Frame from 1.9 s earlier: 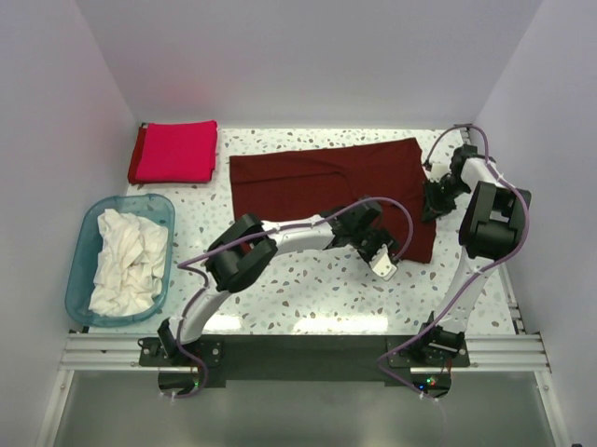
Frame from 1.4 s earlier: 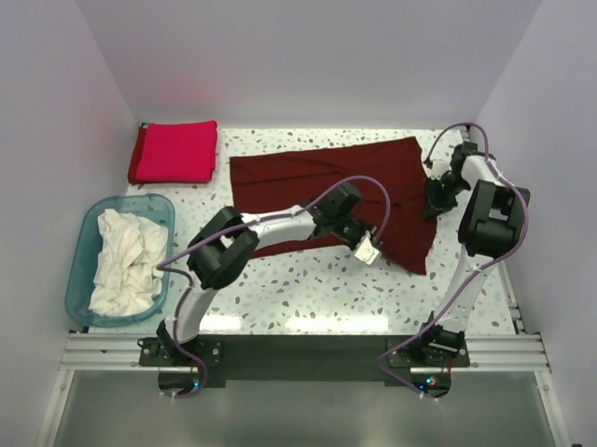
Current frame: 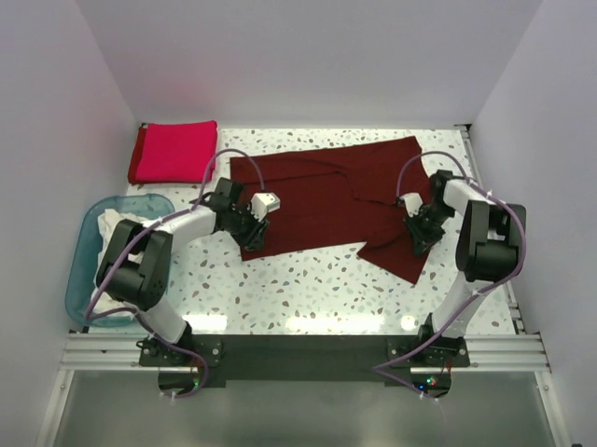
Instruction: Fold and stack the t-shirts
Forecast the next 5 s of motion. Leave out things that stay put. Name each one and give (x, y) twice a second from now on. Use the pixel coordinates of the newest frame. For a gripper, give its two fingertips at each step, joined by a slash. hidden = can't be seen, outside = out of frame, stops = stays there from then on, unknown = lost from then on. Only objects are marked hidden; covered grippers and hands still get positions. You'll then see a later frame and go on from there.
dark maroon t-shirt: (339, 199) (338, 206) (338, 207) (338, 207) (338, 207) (338, 208) (339, 222) (338, 218) (337, 205) (336, 201) (334, 198)
robot's left gripper: (257, 241)/(262, 247) (243, 234)/(249, 241) (244, 221)/(251, 238) (244, 240)/(248, 257) (240, 243)/(243, 257) (242, 248)/(242, 248) (237, 254)/(237, 254) (232, 235)/(232, 235) (236, 206)/(236, 206) (238, 192)/(238, 192) (239, 188)/(239, 188)
robot's right gripper: (415, 255)/(418, 253) (411, 276)/(416, 271) (413, 281)/(419, 265) (414, 271)/(418, 258) (414, 261)/(417, 251) (416, 257)/(416, 257) (419, 270)/(419, 270) (421, 247)/(421, 247) (420, 213)/(420, 213) (415, 196)/(415, 196) (414, 192)/(414, 192)

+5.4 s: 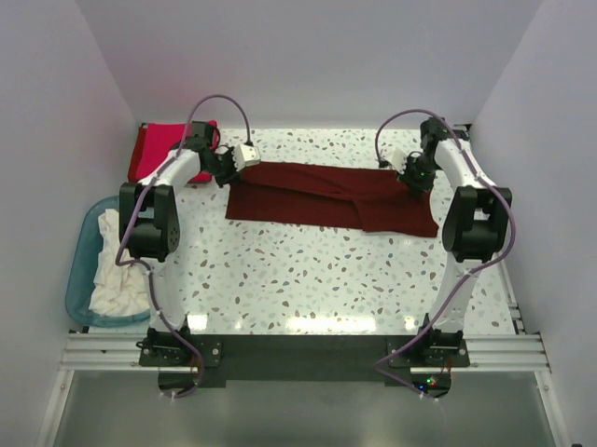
robot's left gripper: (241, 180)/(241, 180) (241, 183)/(241, 183) (240, 185)/(240, 185) (223, 180)/(232, 189) (222, 203)/(233, 209) (228, 204)/(236, 207) (227, 204)/(235, 207) (228, 207)/(234, 210) stops
robot's right gripper: (414, 193)/(414, 193) (414, 193)/(414, 193) (410, 189)/(410, 189) (433, 187)/(441, 180) (429, 220)/(437, 217) (431, 218)/(439, 216) (433, 218)/(442, 216) (432, 219)/(442, 217) (433, 218)/(441, 216) (428, 215)/(437, 214) (430, 217)/(430, 217)

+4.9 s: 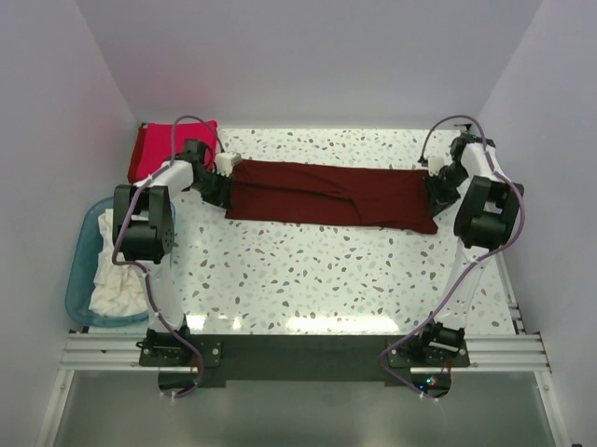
robot's left gripper: (231, 208)/(232, 208) (231, 205)/(231, 205) (231, 205)/(231, 205) (231, 205)/(231, 205) (231, 205)/(231, 205) (231, 205)/(231, 205) (230, 203)/(230, 203) (227, 207)/(227, 207) (226, 220)/(226, 220) (227, 197)/(233, 200) (247, 216)/(248, 216)
robot's right gripper: (430, 216)/(431, 216) (430, 217)/(431, 217) (425, 211)/(431, 210) (425, 215)/(427, 215) (424, 217)/(428, 216) (423, 220)/(427, 219) (426, 218)/(426, 218) (434, 222)/(434, 222) (432, 231)/(433, 231) (433, 215)/(439, 213) (423, 228)/(427, 227)

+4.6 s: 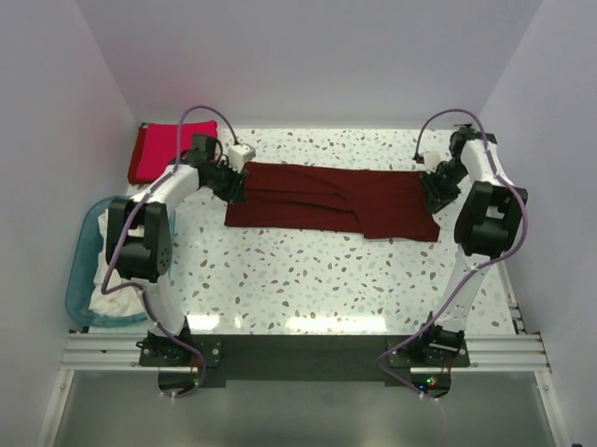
dark maroon t-shirt: (335, 200) (334, 204) (332, 212) (330, 220) stops
robot's left gripper: (240, 197)/(245, 201) (245, 222)/(246, 223) (248, 219)/(256, 225) (342, 238)/(347, 247) (352, 245)/(357, 253) (353, 254)/(359, 261) (349, 253)/(353, 264) (356, 246)/(354, 267) (361, 253)/(357, 267) (367, 253)/(364, 260) (368, 255)/(368, 255)
robot's right gripper: (428, 214)/(433, 213) (423, 232)/(427, 231) (423, 234)/(430, 232) (426, 244)/(433, 244) (419, 254)/(426, 255) (421, 252)/(422, 252) (419, 248)/(419, 248) (419, 245)/(419, 245) stops

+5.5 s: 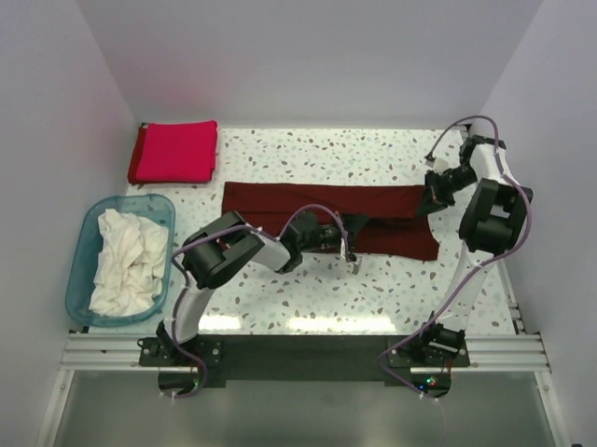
dark maroon t-shirt: (328, 220) (328, 220) (328, 220) (328, 220) (328, 220) (328, 220) (328, 220) (327, 217) (320, 211) (314, 205) (320, 215)
robot's left gripper: (368, 217)/(368, 217) (360, 201)/(360, 201) (357, 202)/(357, 202) (356, 215)/(356, 215) (353, 218)/(353, 224) (322, 173)/(324, 183) (256, 206)/(258, 208) (249, 216)/(251, 219) (263, 243)/(265, 246) (280, 230)/(282, 233) (297, 256)/(297, 259)
robot's right gripper: (415, 216)/(415, 216) (408, 200)/(408, 200) (406, 189)/(406, 189) (405, 199)/(405, 199) (409, 212)/(409, 212) (420, 199)/(425, 198) (402, 228)/(404, 227) (412, 231)/(414, 230) (392, 166)/(394, 165) (389, 143)/(395, 139) (402, 153)/(408, 149)

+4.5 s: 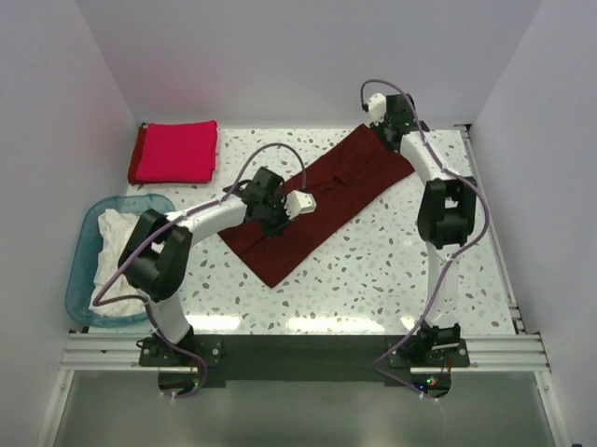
dark maroon t-shirt: (313, 205) (320, 215) (336, 265) (338, 260) (340, 241) (340, 240) (338, 238) (325, 221) (320, 213) stops
robot's left gripper: (280, 230)/(282, 233) (297, 256)/(297, 259) (336, 280)/(337, 288) (306, 215)/(311, 222) (291, 209)/(296, 212) (306, 196)/(311, 198) (303, 198)/(306, 199) (284, 181)/(288, 182) (281, 175)/(287, 177) (263, 137)/(281, 158) (273, 203)/(277, 237)
robot's right gripper: (389, 143)/(395, 139) (402, 153)/(408, 149) (400, 196)/(402, 195) (374, 205)/(375, 204) (358, 176)/(360, 175) (360, 178)/(362, 176) (357, 197)/(358, 196) (344, 182)/(346, 181) (338, 177)/(342, 175) (339, 153)/(357, 139) (361, 222)/(362, 196)

